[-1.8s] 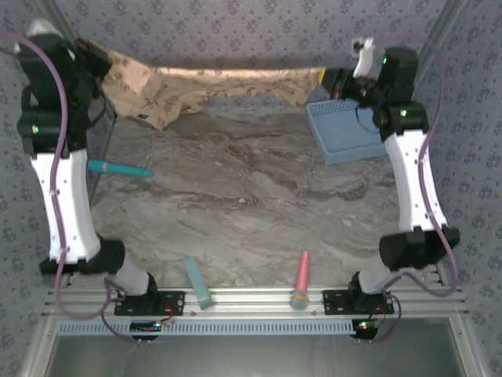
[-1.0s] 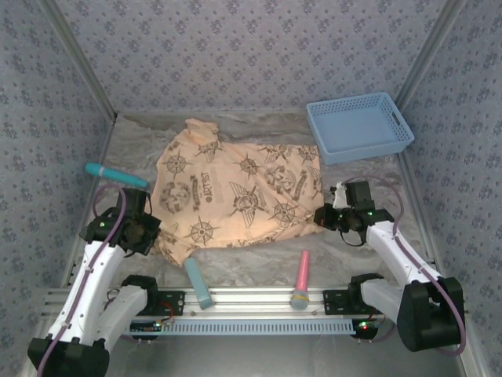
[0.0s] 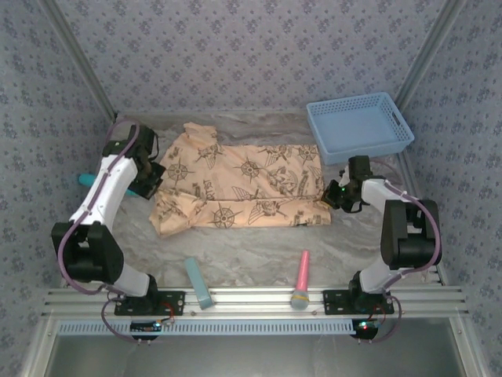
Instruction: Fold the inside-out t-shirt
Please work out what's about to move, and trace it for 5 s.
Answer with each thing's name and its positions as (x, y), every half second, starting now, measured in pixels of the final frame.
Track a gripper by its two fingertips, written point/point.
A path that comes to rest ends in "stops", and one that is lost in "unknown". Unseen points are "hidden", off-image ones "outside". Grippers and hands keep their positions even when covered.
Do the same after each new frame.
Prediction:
peach printed t-shirt: (233, 183) (235, 181) (235, 181) (236, 182) (238, 185) (238, 185) (238, 185) (238, 185) (238, 185) (240, 186) (243, 186)
robot's left gripper: (155, 190)/(155, 189) (171, 169)/(183, 160) (156, 189)/(172, 177) (160, 237)/(173, 229) (157, 243)/(169, 235) (154, 243)/(166, 235) (151, 246)/(157, 242) (151, 247)/(154, 245) (159, 227)/(162, 225) (169, 217)/(174, 214) (173, 216)/(180, 214)
robot's right gripper: (322, 201)/(323, 201) (320, 197)/(327, 203) (294, 198)/(306, 199) (313, 219)/(324, 221) (245, 198)/(256, 191) (187, 205)/(192, 197) (195, 199)/(196, 199) (214, 168)/(216, 167) (215, 178)/(222, 175) (206, 193)/(206, 193) (238, 196)/(247, 194)

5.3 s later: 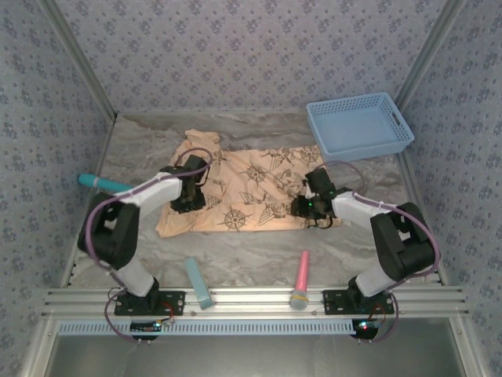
peach printed t-shirt: (244, 187) (238, 197) (237, 204) (237, 204) (237, 204) (237, 204) (240, 207) (243, 209) (245, 214) (247, 220) (249, 221)
robot's left gripper: (187, 209)/(195, 207) (178, 222)/(184, 221) (168, 183)/(192, 178) (184, 153)/(209, 150) (184, 140)/(203, 136) (190, 150)/(200, 148) (191, 147)/(192, 147) (190, 153)/(191, 154) (184, 209)/(184, 209) (177, 209)/(192, 206) (193, 212)/(199, 211)
robot's right gripper: (293, 210)/(302, 211) (296, 221)/(304, 223) (307, 190)/(320, 192) (309, 165)/(322, 165) (306, 164)/(319, 162) (303, 164)/(317, 162) (307, 162)/(308, 162) (316, 167)/(316, 167) (326, 201)/(327, 201) (324, 204)/(337, 207) (320, 208)/(323, 208)

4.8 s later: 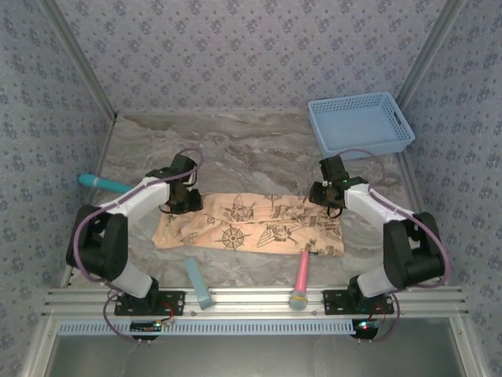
peach printed t-shirt: (249, 223) (250, 219) (246, 214) (231, 207) (223, 206) (224, 201) (241, 189) (252, 181) stops
robot's left gripper: (191, 209)/(198, 208) (198, 200)/(205, 199) (195, 194)/(203, 192) (181, 220)/(196, 218) (187, 222)/(203, 221) (188, 222)/(204, 221) (225, 211)/(239, 209) (276, 215)/(292, 212) (223, 223)/(240, 224) (233, 235)/(233, 235) (232, 228)/(246, 232)
robot's right gripper: (314, 196)/(325, 199) (328, 223)/(330, 223) (321, 221)/(322, 221) (290, 168)/(294, 169) (275, 169)/(287, 173) (260, 162)/(266, 164) (246, 141)/(256, 143) (295, 157)/(306, 161) (270, 206)/(284, 202) (278, 208)/(279, 208) (268, 194)/(269, 194)

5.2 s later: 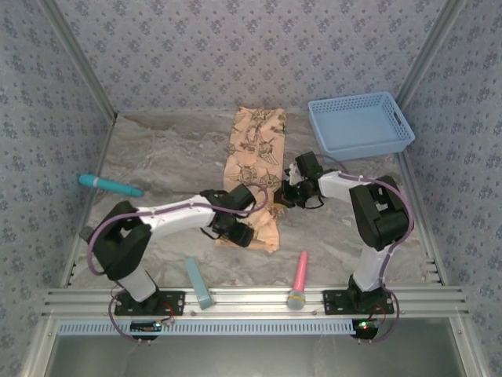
peach printed t-shirt: (252, 181) (251, 186) (251, 191) (256, 191) (264, 190) (265, 190) (265, 192) (268, 214) (264, 195) (261, 186) (260, 186)
robot's left gripper: (229, 232)/(245, 240) (232, 231)/(232, 231) (223, 246)/(223, 246) (237, 250)/(238, 250) (237, 245)/(252, 249) (232, 253)/(250, 254) (251, 258)/(251, 258) (255, 272)/(256, 271) (230, 211)/(231, 211) (224, 154)/(229, 152) (205, 168)/(217, 161)
robot's right gripper: (273, 202)/(273, 203) (266, 192)/(267, 192) (272, 203)/(278, 207) (264, 212)/(267, 212) (285, 207)/(296, 211) (296, 237)/(311, 244) (303, 238)/(303, 239) (313, 232)/(313, 233) (303, 187)/(303, 187) (278, 140)/(279, 141) (278, 151)/(288, 159)

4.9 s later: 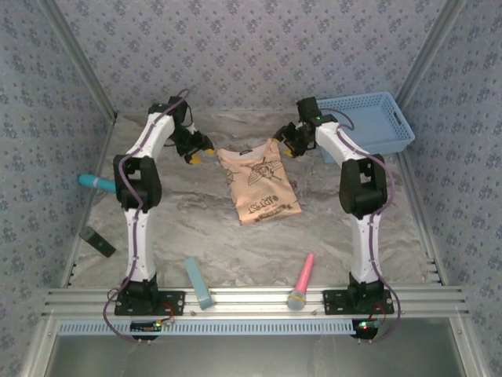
peach printed t-shirt: (260, 185) (259, 190) (257, 199) (252, 218) (252, 218) (252, 221) (252, 185) (255, 190) (262, 209) (264, 202) (261, 193)
robot's left gripper: (201, 161)/(212, 154) (243, 205)/(255, 202) (237, 238)/(249, 237) (212, 184)/(227, 181) (219, 190)/(233, 186) (231, 187)/(236, 186) (237, 162)/(238, 162) (242, 163)/(242, 163) (243, 232)/(244, 232) (242, 198)/(242, 198) (237, 188)/(237, 188)
robot's right gripper: (276, 141)/(285, 151) (271, 200)/(283, 202) (282, 230)/(292, 231) (280, 172)/(294, 170) (269, 179)/(281, 178) (270, 182)/(273, 182) (267, 160)/(267, 160) (277, 148)/(278, 147) (286, 220)/(286, 219) (279, 190)/(279, 189) (276, 176)/(276, 175)

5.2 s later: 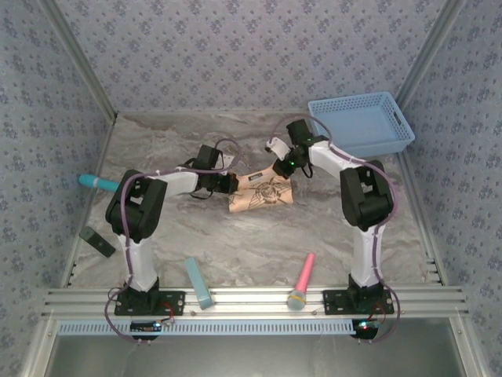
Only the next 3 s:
robot's left gripper: (236, 186)/(237, 186) (233, 184)/(237, 184) (210, 167)/(232, 166) (158, 189)/(186, 192) (149, 182)/(175, 183) stops
robot's right gripper: (276, 170)/(277, 169) (280, 175)/(288, 168) (282, 171)/(304, 159) (342, 189)/(371, 190) (338, 185)/(365, 187) (333, 179)/(359, 180) (333, 179)/(360, 180)

